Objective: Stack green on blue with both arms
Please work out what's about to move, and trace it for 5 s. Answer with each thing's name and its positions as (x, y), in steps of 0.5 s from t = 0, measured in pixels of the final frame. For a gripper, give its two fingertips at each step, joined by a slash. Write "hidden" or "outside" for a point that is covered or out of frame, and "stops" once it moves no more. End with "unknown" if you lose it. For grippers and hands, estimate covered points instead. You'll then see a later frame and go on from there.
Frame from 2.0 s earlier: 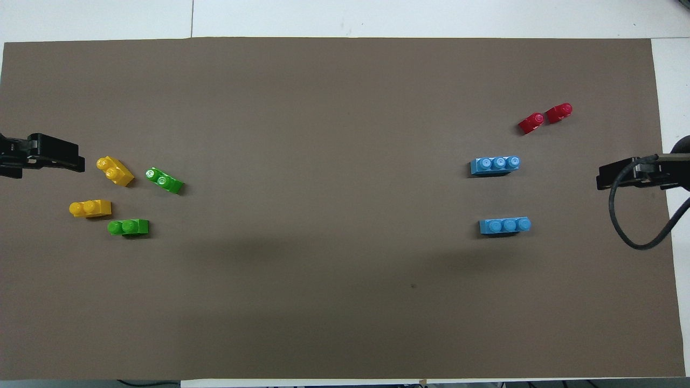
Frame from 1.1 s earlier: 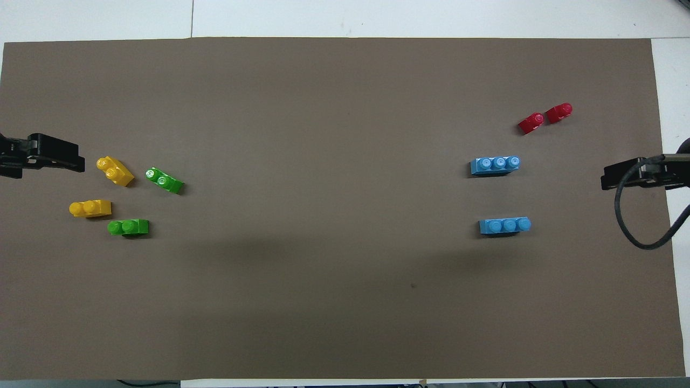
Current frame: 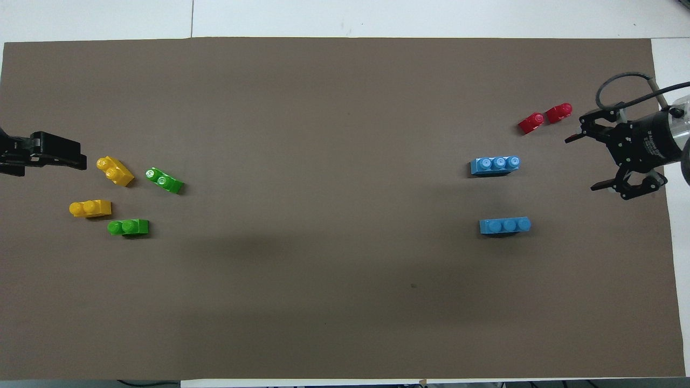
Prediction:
green brick: (164, 180) (164, 180) (164, 180) (164, 180) (164, 180) (164, 180) (164, 180) (164, 177) (162, 163) (171, 143) (213, 145)
blue brick: (495, 166) (495, 166) (495, 166) (495, 166) (495, 166) (495, 166) (495, 166) (495, 166) (492, 165) (484, 148) (428, 148)
robot's left gripper: (79, 162)/(20, 168) (100, 150)/(50, 169) (124, 148)/(89, 180) (138, 146)/(117, 183) (149, 147)/(132, 183) (159, 156)/(144, 191) (162, 159)/(150, 191) (161, 167)/(156, 180) (156, 155)/(152, 168) (168, 133)/(162, 147) (207, 135)/(204, 151)
robot's right gripper: (593, 184)/(569, 141) (549, 172)/(536, 128) (521, 167)/(513, 125) (516, 168)/(509, 129) (517, 171)/(510, 132) (514, 175)/(506, 137) (513, 182)/(507, 145) (510, 182)/(506, 148) (504, 173)/(502, 159) (495, 152)/(492, 138) (438, 154)/(435, 139)

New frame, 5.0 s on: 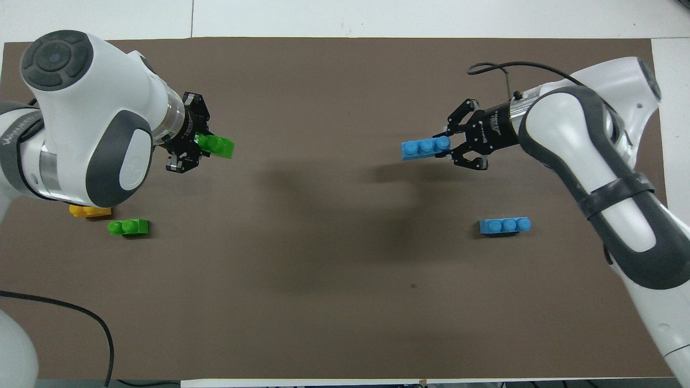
green brick: (215, 145) (250, 155) (269, 159) (298, 165) (322, 175) (335, 190) hidden hidden hidden hidden hidden
blue brick: (426, 148) (364, 157) (348, 178) (354, 197) (354, 197) (348, 195) stops
robot's left gripper: (209, 136)/(205, 152) (240, 146)/(239, 162) (257, 150)/(257, 166) (287, 155)/(286, 172) (312, 166)/(312, 182) (325, 173)/(326, 188) (326, 179)/(327, 194) (330, 182)/(331, 196) (332, 182)/(332, 196) (332, 186)/(333, 200) (329, 182)/(329, 207)
robot's right gripper: (435, 154)/(433, 139) (377, 164)/(377, 149) (359, 185)/(360, 171) (366, 202)/(365, 188) (365, 202)/(364, 189) (359, 202)/(359, 188) stops

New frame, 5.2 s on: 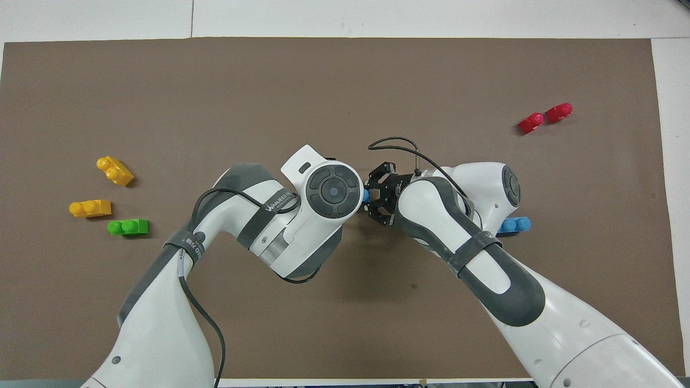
robot's left gripper: (326, 176)/(325, 211) (297, 160)/(294, 203) (252, 141)/(242, 186) (182, 122)/(161, 166) (121, 124)/(85, 161) (86, 141)/(34, 160) (69, 164)/(10, 171) (71, 173)/(13, 176) (75, 172)/(18, 176) stops
robot's right gripper: (359, 202)/(359, 188) (362, 208)/(364, 172) (395, 187)/(393, 148) (473, 164)/(448, 134) (539, 147)/(498, 135) (588, 151)/(536, 148) (619, 159)/(565, 160) (626, 163)/(571, 168) (636, 161)/(579, 166) (636, 166)/(579, 171) (636, 168)/(579, 173)

